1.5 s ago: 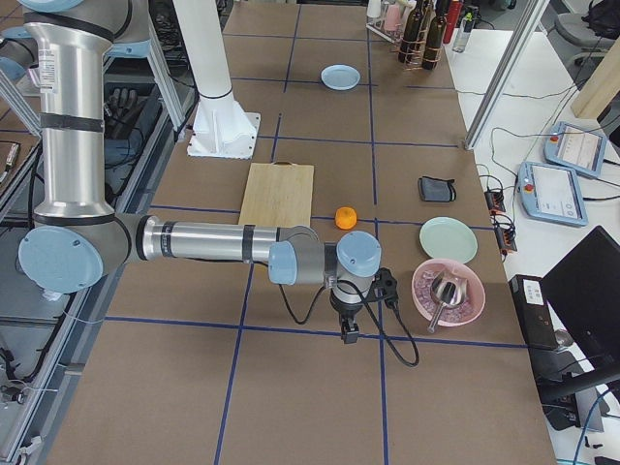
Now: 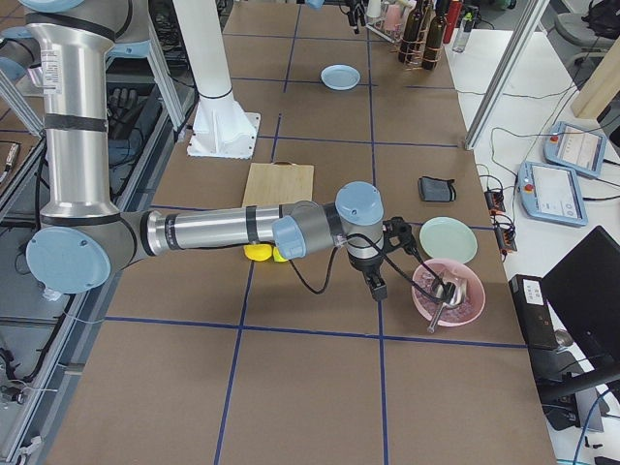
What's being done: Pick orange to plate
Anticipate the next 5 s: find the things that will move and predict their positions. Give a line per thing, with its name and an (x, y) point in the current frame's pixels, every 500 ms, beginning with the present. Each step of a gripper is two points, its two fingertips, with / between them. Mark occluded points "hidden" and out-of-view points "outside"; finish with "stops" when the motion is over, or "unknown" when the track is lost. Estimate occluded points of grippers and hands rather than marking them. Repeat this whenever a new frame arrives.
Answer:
light blue plate: (340, 78) (340, 78) (340, 78) (341, 79) (343, 81) (345, 83) (346, 110) (347, 131) (346, 134) stops
robot's left gripper: (363, 31)/(357, 39) (352, 52)/(351, 59) (345, 65)/(345, 71) (344, 70)/(344, 72) (345, 70)/(345, 71) (353, 78)/(353, 78) (349, 110)/(349, 110) (344, 125)/(344, 125) (343, 120)/(344, 125) (352, 83)/(348, 93) (371, 25)/(364, 36)

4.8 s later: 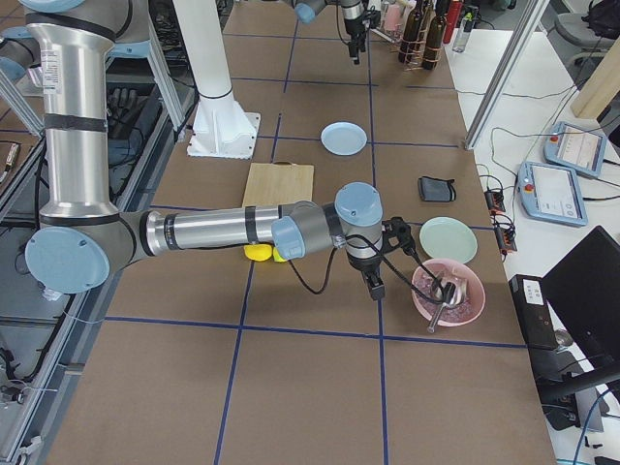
orange: hidden hidden hidden (346, 218) (346, 218) (346, 218) (346, 218) (346, 218) (349, 193) (352, 167) (352, 144)
robot's left gripper: (365, 49)/(359, 61) (371, 3)/(365, 14) outside outside stops
robot's right gripper: (362, 264)/(375, 294) (363, 264)/(376, 294) (364, 258)/(378, 287) (365, 220)/(378, 245) (361, 196)/(370, 217) (351, 198)/(359, 218) (347, 207)/(354, 226) (343, 209)/(351, 227) (345, 207)/(352, 221) (352, 165)/(358, 178) (353, 129)/(355, 140)

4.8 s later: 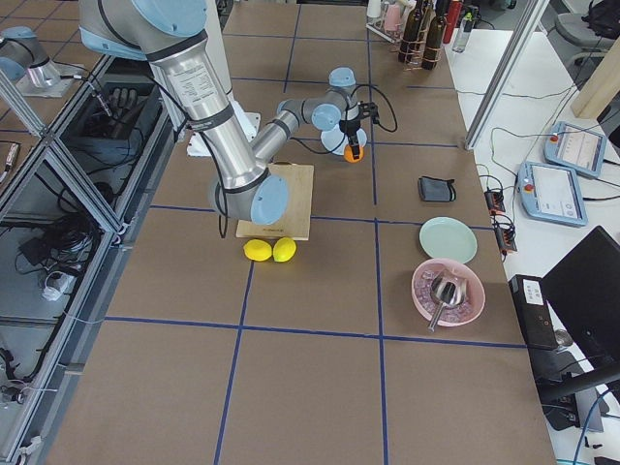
orange: (354, 153) (350, 133) stops
robot's right gripper: (353, 141)/(356, 153) (350, 126)/(352, 136) (348, 131)/(350, 141) (353, 124)/(355, 138) (376, 137)/(383, 153) (396, 189)/(413, 208) (383, 258)/(401, 284) (343, 307)/(352, 339) (334, 309)/(340, 343) stops

